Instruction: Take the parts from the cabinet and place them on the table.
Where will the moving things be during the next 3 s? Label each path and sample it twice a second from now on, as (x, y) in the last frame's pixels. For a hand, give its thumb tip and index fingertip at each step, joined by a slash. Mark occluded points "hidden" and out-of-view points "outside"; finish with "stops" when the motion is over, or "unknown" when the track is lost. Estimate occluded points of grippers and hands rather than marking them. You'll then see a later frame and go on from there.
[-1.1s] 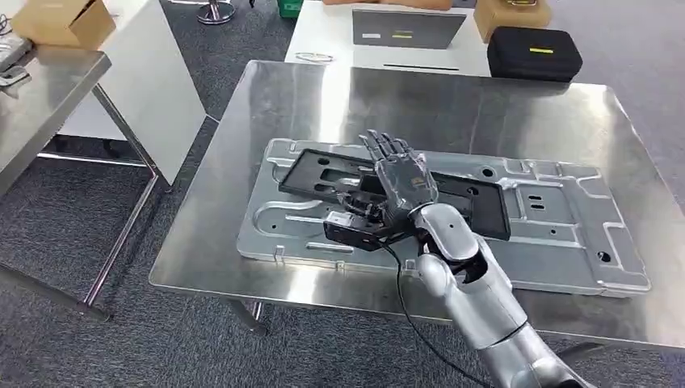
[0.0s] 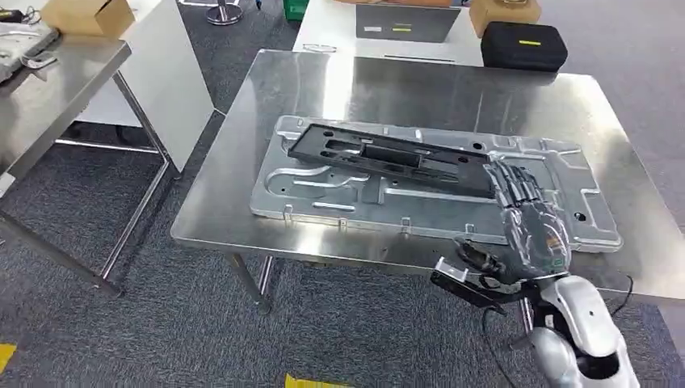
five-fingered robot hand: (458, 242)/(487, 165) (465, 235)/(497, 161) (418, 199)/(449, 126) (410, 197)/(440, 127) (408, 202)/(438, 135) (413, 207)/(442, 145) (420, 210)/(447, 151)

